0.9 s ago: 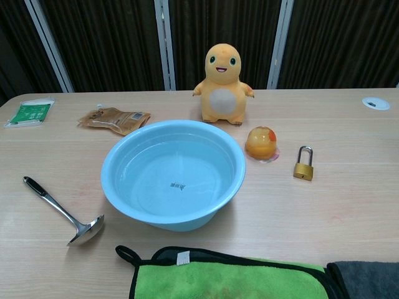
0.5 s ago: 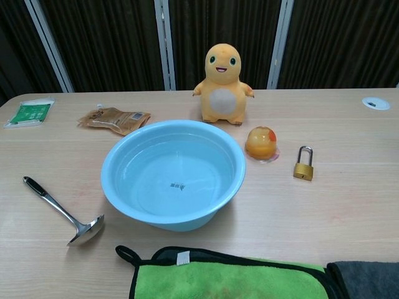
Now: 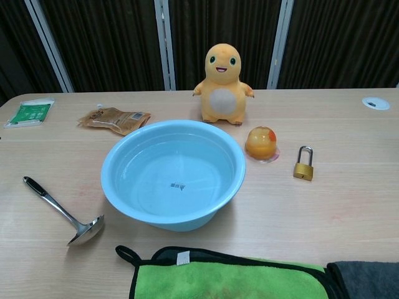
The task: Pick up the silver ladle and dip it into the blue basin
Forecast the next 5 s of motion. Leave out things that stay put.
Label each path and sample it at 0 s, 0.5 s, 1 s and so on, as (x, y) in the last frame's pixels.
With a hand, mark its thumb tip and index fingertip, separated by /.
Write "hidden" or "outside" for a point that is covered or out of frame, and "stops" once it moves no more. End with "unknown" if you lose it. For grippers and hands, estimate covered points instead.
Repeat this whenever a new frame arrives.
silver ladle with black handle: (67, 214) (67, 214) (68, 214) (70, 211) (66, 211) (63, 218) (54, 212) (62, 221) (86, 169) (123, 172) (140, 171)
five-fingered robot hand: outside (19, 215)/(29, 197) (45, 212)/(53, 198) (54, 208)/(59, 200) (53, 213)/(54, 207) (31, 211)/(32, 206) (0, 194)/(1, 186) (7, 193)/(12, 185) (52, 156)/(55, 149) (94, 162)/(96, 156) (114, 164)/(116, 159)

